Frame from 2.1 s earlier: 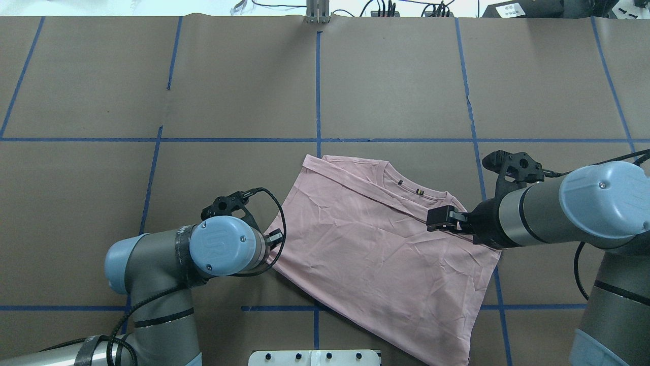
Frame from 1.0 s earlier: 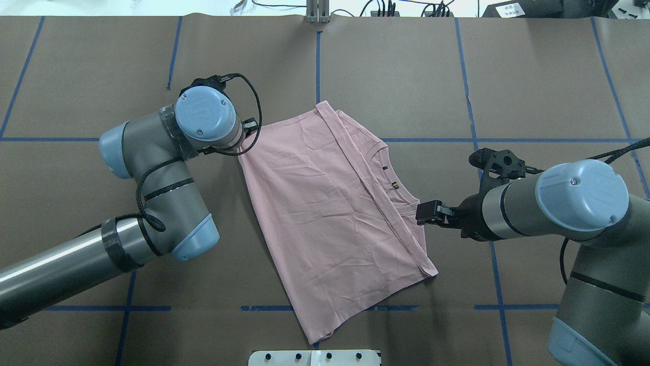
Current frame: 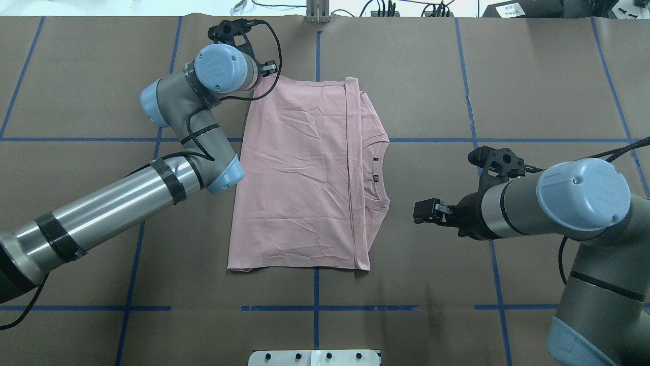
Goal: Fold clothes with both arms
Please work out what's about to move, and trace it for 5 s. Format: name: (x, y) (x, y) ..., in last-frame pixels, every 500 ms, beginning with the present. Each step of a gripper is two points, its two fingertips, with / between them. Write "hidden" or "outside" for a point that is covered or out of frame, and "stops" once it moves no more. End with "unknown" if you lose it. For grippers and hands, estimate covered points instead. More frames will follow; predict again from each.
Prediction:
robot's left gripper: (257, 75)/(259, 74) (244, 74)/(265, 69) (208, 127)/(243, 112) (219, 234)/(251, 210) (225, 273)/(256, 247) (221, 278)/(251, 253) (226, 275)/(245, 259) (236, 264)/(237, 262) stops
robot's right gripper: (417, 219)/(457, 231) (409, 213)/(449, 225) (407, 212)/(447, 224) (408, 211)/(448, 223) (407, 211)/(447, 222) (407, 211)/(447, 223) (407, 210)/(447, 222) (408, 210)/(447, 221) (405, 213)/(444, 226) (373, 236)/(408, 258) (343, 246)/(375, 270)

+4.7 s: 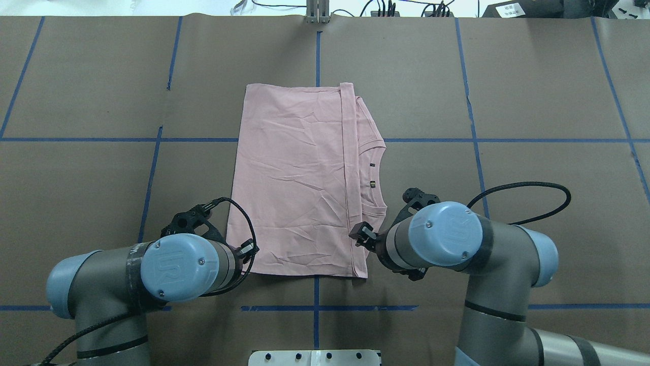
pink shirt: (303, 181) (303, 181) (303, 181) (303, 181) (303, 181) (303, 181) (303, 182) (303, 183) (302, 208) (303, 209) (304, 199)
robot's left gripper: (238, 264)/(239, 263) (239, 265)/(240, 264) (239, 265)/(240, 264) (238, 265)/(240, 264) (238, 265)/(239, 264) (238, 265)/(239, 264) (238, 265)/(239, 264) (239, 265)/(240, 264) (239, 291)/(240, 290) (240, 303)/(241, 302) (234, 243)/(235, 242)
robot's right gripper: (359, 243)/(393, 267) (336, 245)/(369, 268) (338, 245)/(369, 268) (340, 244)/(371, 266) (342, 244)/(370, 265) (349, 248)/(364, 260) (353, 251)/(355, 252) (356, 250)/(358, 252) (358, 273)/(360, 274) (355, 279)/(357, 280) (358, 232)/(359, 233)

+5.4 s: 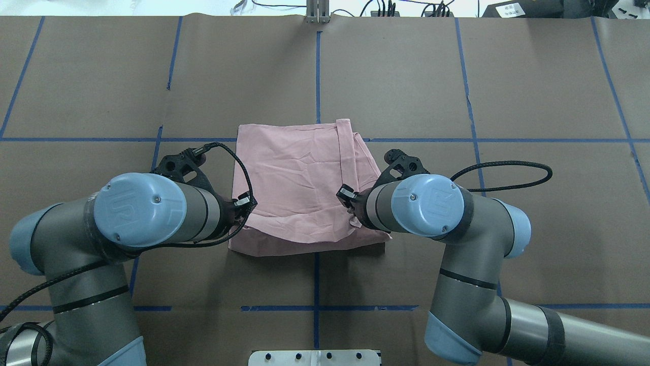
pink shirt: (305, 191) (306, 176) (307, 162) (307, 158) stops
robot's left gripper: (239, 217)/(240, 216) (242, 155)/(243, 154) (228, 106)/(242, 93) (214, 104)/(242, 80) (191, 94)/(221, 73) (175, 91)/(206, 71) (169, 91)/(201, 71) (166, 93)/(197, 73) (163, 93)/(194, 73) (117, 66)/(152, 51) outside/(41, 36)
robot's right gripper: (352, 209)/(353, 210) (346, 154)/(347, 156) (345, 101)/(352, 108) (358, 67)/(383, 91) (339, 75)/(373, 92) (300, 123)/(337, 122) (303, 135)/(337, 127) (320, 122)/(353, 110) (351, 79)/(385, 65) (451, 37)/(488, 24) (625, 41)/outside

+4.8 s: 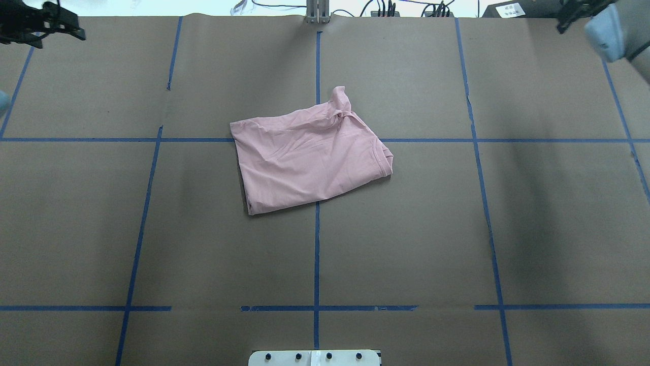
robot's left gripper: (38, 43)/(77, 36) outside outside outside outside outside outside outside outside outside outside
robot's right gripper: (570, 32)/(607, 18) outside outside outside outside outside stops

